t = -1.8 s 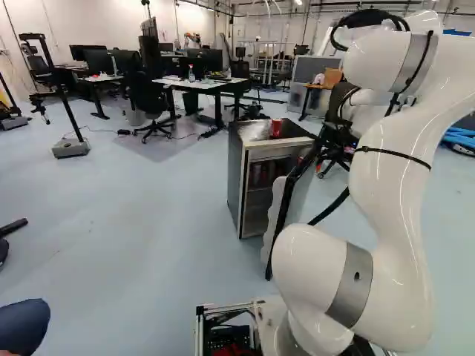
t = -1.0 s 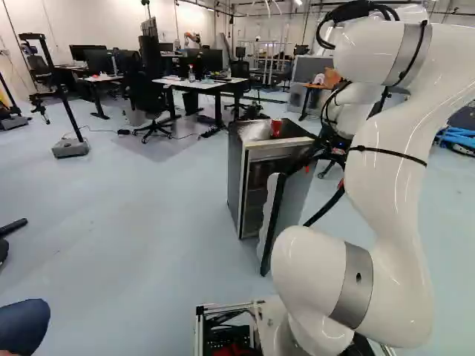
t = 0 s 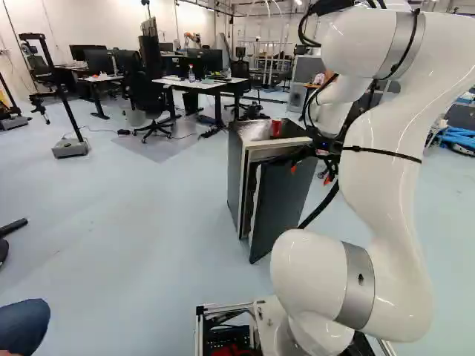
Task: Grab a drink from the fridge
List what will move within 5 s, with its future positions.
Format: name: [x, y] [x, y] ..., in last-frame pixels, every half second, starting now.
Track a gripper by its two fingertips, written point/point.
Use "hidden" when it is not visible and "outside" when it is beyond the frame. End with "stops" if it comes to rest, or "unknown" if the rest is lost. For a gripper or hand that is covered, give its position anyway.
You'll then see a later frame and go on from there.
black mini fridge door: [282, 201] [281, 200] [280, 199] [279, 197] [279, 196] [278, 195] stops
robot's right gripper: [293, 174]/[322, 185] [287, 173]/[316, 182] [282, 171]/[310, 179] [277, 169]/[305, 176] [273, 167]/[300, 172] [269, 165]/[296, 169] [265, 162]/[292, 166] [265, 159]/[291, 162] [265, 157]/[291, 160] [267, 161]/[294, 164] [269, 157]/[297, 160]

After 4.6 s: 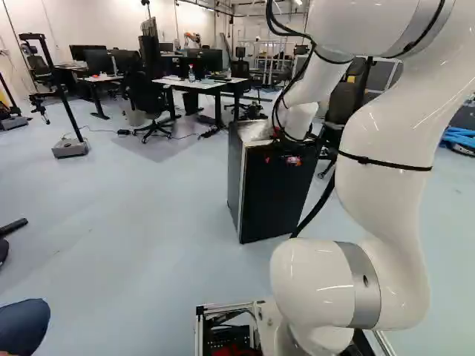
robot's right gripper: [267, 161]/[295, 165] [270, 155]/[298, 159] [274, 144]/[303, 147] [274, 131]/[303, 133] [273, 127]/[300, 128] [270, 129]/[297, 130] [268, 129]/[294, 130] [267, 125]/[292, 126] [266, 123]/[291, 124] [264, 122]/[289, 123] [263, 123]/[286, 124]

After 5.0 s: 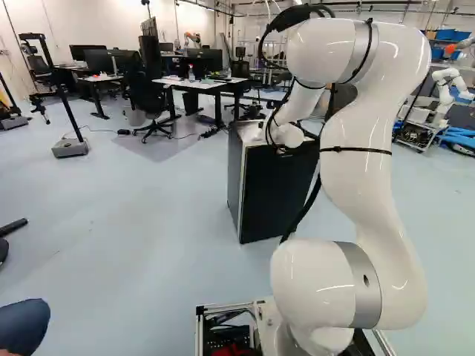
robot's right gripper: [263, 123]/[286, 124] [262, 124]/[285, 125] [268, 124]/[278, 124] [268, 123]/[278, 123] [269, 117]/[278, 117] [269, 117]/[278, 118] [267, 118]/[277, 118] [264, 121]/[274, 121] [260, 128]/[270, 128] [256, 139]/[268, 139] [255, 150]/[267, 150]

